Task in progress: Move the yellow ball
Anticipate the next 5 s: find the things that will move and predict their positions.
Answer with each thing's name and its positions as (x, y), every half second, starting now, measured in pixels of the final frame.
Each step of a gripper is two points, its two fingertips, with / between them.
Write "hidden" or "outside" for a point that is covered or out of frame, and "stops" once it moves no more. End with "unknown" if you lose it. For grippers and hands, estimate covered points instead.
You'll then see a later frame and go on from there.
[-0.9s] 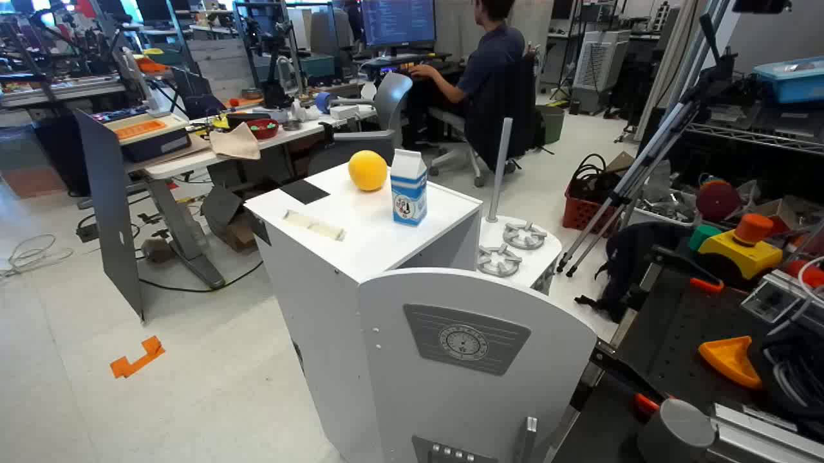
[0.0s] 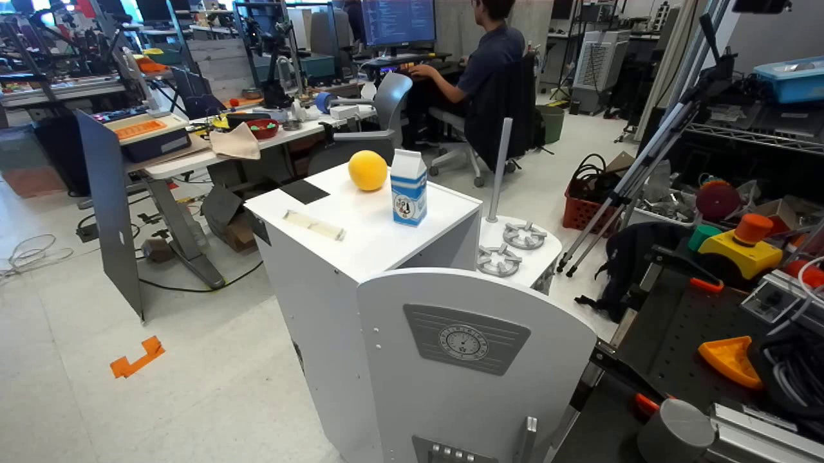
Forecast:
gripper: (770, 11)/(753, 11) (770, 11)/(753, 11) (735, 19)/(707, 10) (606, 7)/outside (475, 35)/(416, 11) (413, 83)/(358, 64) (399, 131)/(349, 120) (392, 144)/(340, 137) (389, 145)/(334, 140) (406, 158)/(355, 155) (402, 166)/(356, 162)

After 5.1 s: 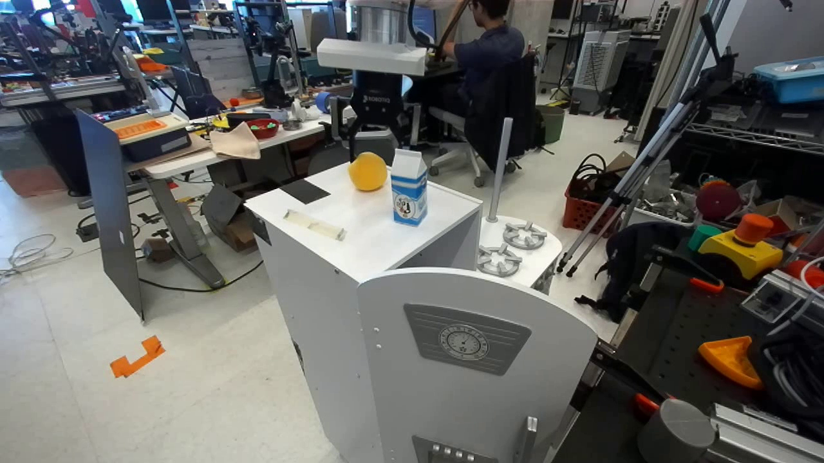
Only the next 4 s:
yellow ball: (368, 170) (369, 169) (358, 150) (367, 137) (409, 170) (407, 197) (398, 208) (391, 211) (389, 210)
gripper: (399, 166)/(356, 162) (379, 164)/(364, 163) (363, 148)/(357, 147) (373, 128)/(364, 128) (413, 162)/(405, 163) (409, 188)/(402, 190) (400, 198)/(392, 199) (392, 200)/(385, 202) (403, 193)/(370, 202)

